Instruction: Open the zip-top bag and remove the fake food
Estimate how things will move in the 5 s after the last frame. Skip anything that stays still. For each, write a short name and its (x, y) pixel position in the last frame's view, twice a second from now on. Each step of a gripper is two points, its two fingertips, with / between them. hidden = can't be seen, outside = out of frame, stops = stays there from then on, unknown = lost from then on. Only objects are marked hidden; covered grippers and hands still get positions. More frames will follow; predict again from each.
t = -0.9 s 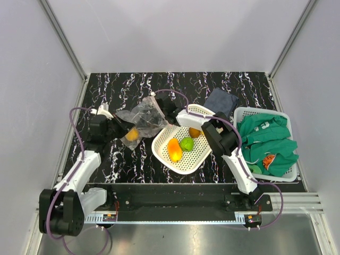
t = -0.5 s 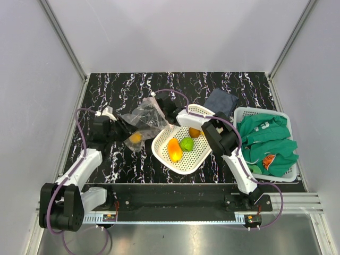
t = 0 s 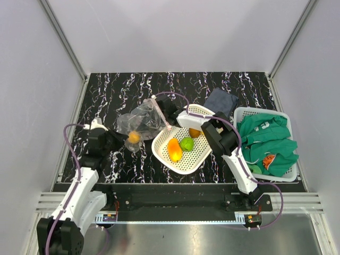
clear zip-top bag: (142, 122) (142, 123) (140, 123) (139, 123) (139, 122) (142, 121) (143, 122) (142, 124) (143, 123) (144, 122) (129, 114)
round orange fake fruit: (134, 138) (134, 137) (133, 133) (132, 131) (134, 130) (138, 127) (142, 124) (143, 124) (144, 122) (147, 107) (171, 116)
robot's left gripper: (127, 136)/(127, 136) (128, 140)/(128, 140) (131, 138)/(131, 138) (129, 136)/(129, 136) (115, 137)/(122, 127) (113, 129)/(121, 122) (128, 111)/(139, 107) (135, 110)/(144, 106) (133, 107)/(133, 107) (131, 114)/(131, 114) (112, 103)/(112, 103)
robot's right gripper: (137, 131)/(141, 132) (137, 132)/(141, 133) (133, 133)/(139, 135) (131, 130)/(137, 132) (134, 131)/(140, 133) (139, 124)/(147, 125) (139, 125)/(148, 123) (139, 125)/(148, 123) (142, 123)/(151, 121) (142, 108)/(150, 107) (175, 114)/(184, 114)

